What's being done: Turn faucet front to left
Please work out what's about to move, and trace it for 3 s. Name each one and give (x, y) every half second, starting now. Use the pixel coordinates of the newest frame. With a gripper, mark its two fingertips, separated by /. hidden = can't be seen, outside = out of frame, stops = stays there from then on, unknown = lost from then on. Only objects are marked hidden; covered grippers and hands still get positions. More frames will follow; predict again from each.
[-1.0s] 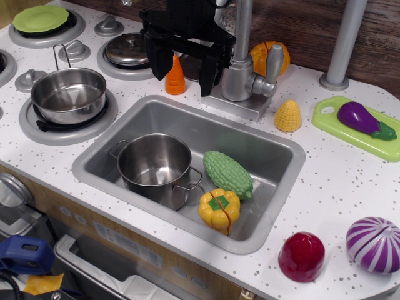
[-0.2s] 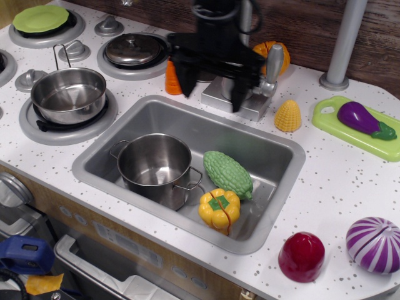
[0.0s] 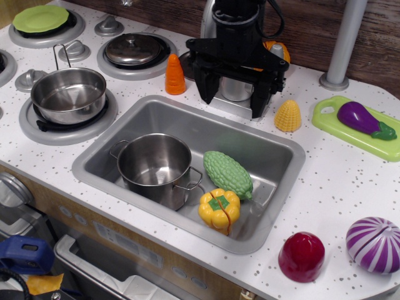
gray faucet spout: (227, 22) (224, 23) (220, 25) (214, 20) (211, 16) (211, 13) (211, 13)
black robot gripper: (208, 103)/(256, 118) (214, 81)/(260, 97) (221, 58)/(264, 76) (201, 47)/(240, 66) (186, 40)/(220, 59) (184, 36)/(214, 54) (187, 36)/(215, 54)

